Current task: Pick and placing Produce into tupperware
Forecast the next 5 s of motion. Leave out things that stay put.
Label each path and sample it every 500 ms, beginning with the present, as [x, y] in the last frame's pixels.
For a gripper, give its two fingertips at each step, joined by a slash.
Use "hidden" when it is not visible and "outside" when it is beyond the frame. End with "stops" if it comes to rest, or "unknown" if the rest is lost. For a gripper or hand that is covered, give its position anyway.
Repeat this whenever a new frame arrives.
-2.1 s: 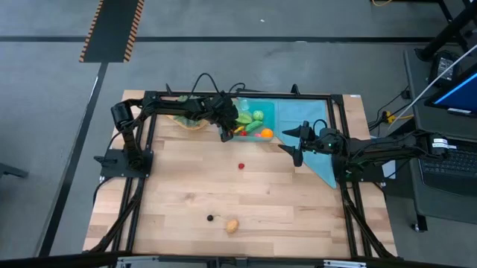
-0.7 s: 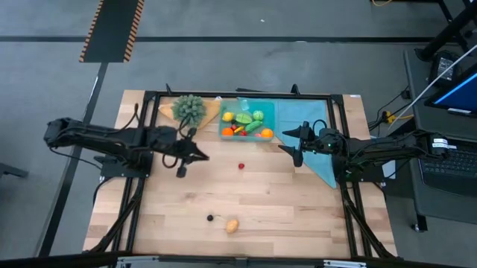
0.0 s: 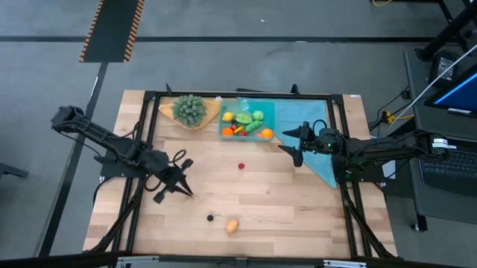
robot's left gripper: [193, 195]/[192, 195] [200, 193]/[199, 195] [205, 209]/[204, 210] [205, 212]/[205, 214] [204, 213]/[203, 216] [206, 212]/[204, 216] [210, 204]/[206, 215] [213, 206]/[209, 217] [212, 208]/[210, 218] [214, 210]/[211, 219] [213, 212]/[211, 221]

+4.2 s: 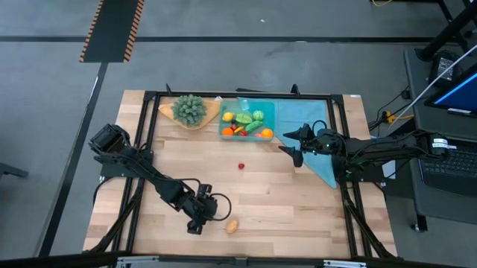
dark blackberry: [210, 218] hidden hidden hidden hidden hidden hidden hidden hidden [200, 184] [200, 174]
robot's left gripper: [214, 209]/[211, 219] [213, 211]/[211, 220] [213, 212]/[211, 221] [211, 210]/[208, 219] [211, 208]/[209, 218] [211, 207]/[209, 216] [211, 207]/[209, 216] [211, 209]/[210, 214] [207, 205]/[205, 210] [205, 184]/[203, 189] [204, 173]/[203, 178]

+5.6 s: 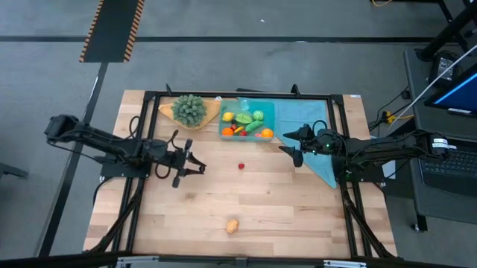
dark blackberry: [202, 169] [205, 150] [205, 140] [210, 138] [223, 131] [235, 124] [243, 120] hidden hidden hidden hidden
robot's left gripper: [206, 168]/[205, 173] [209, 147]/[209, 153] [208, 138]/[209, 143] [213, 135]/[214, 140] [229, 126]/[230, 131] [244, 118]/[245, 123] [242, 121]/[243, 125] [235, 120]/[236, 124] [234, 120]/[235, 124] [238, 124]/[239, 128] [240, 126]/[241, 130]

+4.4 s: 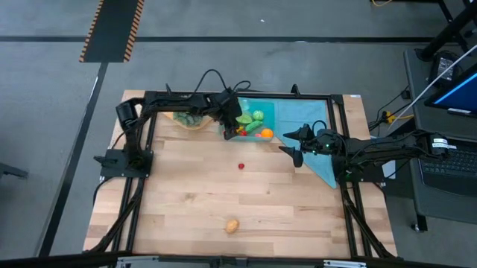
robot's left gripper: [238, 124]/[238, 128] [241, 126]/[241, 129] [240, 125]/[241, 130] [245, 121]/[245, 125] [238, 124]/[238, 129] [213, 138]/[213, 142] [198, 152]/[197, 155] [194, 171]/[192, 175] stops
robot's right gripper: [279, 147]/[283, 136] [279, 147]/[283, 136] [279, 148]/[283, 136] [279, 148]/[284, 137] [279, 149]/[283, 138] [276, 151]/[280, 139] [272, 153]/[275, 139] [264, 170]/[265, 155] [257, 176]/[258, 161] [254, 174]/[255, 159] [248, 175]/[250, 160]

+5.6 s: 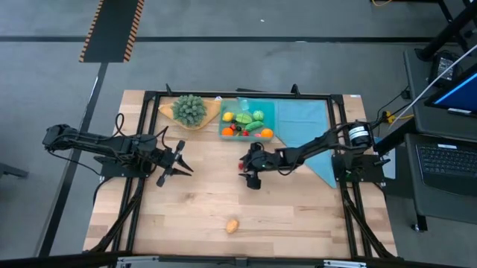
red raspberry: [241, 166] [241, 166] [241, 166] [241, 166] [241, 166] [241, 166] [241, 166] [241, 164] [243, 156] [254, 140] [268, 134]
robot's right gripper: [239, 174]/[240, 160] [240, 174]/[242, 161] [240, 173]/[242, 161] [240, 171]/[242, 162] [239, 171]/[241, 162] [238, 171]/[240, 163] [239, 170]/[240, 164] [239, 169]/[240, 164] [241, 160]/[242, 156] [251, 144]/[252, 139] [265, 134]/[267, 130]

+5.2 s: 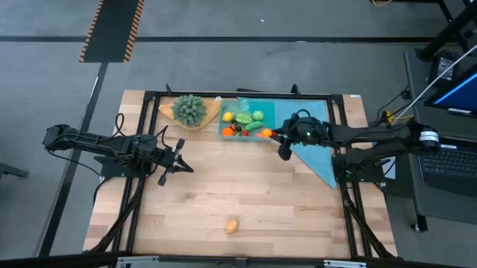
red raspberry: [274, 134] [277, 137] [276, 131] [269, 125] [262, 119] [261, 115] [261, 115] [260, 118] hidden hidden hidden
robot's right gripper: [270, 136]/[271, 132] [273, 140]/[274, 135] [274, 132]/[276, 128] [268, 127]/[270, 124] [258, 118]/[261, 115] [256, 117]/[259, 114] [258, 116]/[261, 113] [255, 121]/[258, 118] [256, 125]/[259, 122] [256, 127]/[259, 124] [254, 128]/[259, 122]

